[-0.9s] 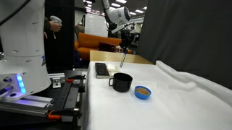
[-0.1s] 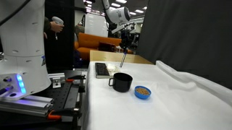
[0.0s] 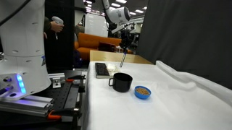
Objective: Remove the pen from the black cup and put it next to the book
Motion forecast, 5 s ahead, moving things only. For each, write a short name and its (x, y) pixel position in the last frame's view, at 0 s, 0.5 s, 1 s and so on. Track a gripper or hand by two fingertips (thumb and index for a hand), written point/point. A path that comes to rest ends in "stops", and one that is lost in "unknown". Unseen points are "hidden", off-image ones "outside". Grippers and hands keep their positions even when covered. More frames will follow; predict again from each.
blue-capped pen: (123, 59) (120, 58) (116, 59) (114, 61) (117, 63) (120, 63) (122, 62) (124, 60) (125, 59) (126, 59) (124, 60)
human hand on the right: (60, 23)/(64, 26) (59, 24)/(63, 26) (57, 24)/(61, 26) (56, 26)/(60, 28) (56, 27)/(60, 30) (56, 27)/(59, 29) (55, 26)/(58, 29) (54, 27)/(57, 29) (52, 26)/(55, 28) (49, 26)/(52, 27) (49, 25)/(52, 27)
gripper: (127, 52)/(125, 53) (123, 51)/(121, 52) (119, 53)/(118, 53) (116, 55)/(115, 55) (119, 57)/(118, 57) (120, 58)/(119, 58) (125, 55)/(124, 56) stops

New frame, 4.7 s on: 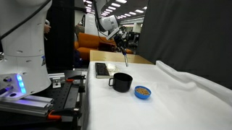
blue-capped pen: (126, 58) (122, 61) (120, 63) (119, 63) (119, 63) (118, 65) (117, 69) stops
human hand on the right: (48, 25)/(51, 27) (49, 25)/(53, 27) (49, 25)/(52, 26) (48, 24)/(51, 25) (47, 24)/(50, 25) (47, 24)/(50, 25) (47, 24)/(51, 25) (50, 26)/(55, 28) (52, 28)/(58, 30) outside outside
gripper: (126, 54)/(124, 55) (124, 55)/(122, 56) (121, 58)/(119, 58) (120, 58)/(119, 58) (120, 58)/(119, 58) (120, 58)/(118, 58) (122, 57)/(116, 58) stops

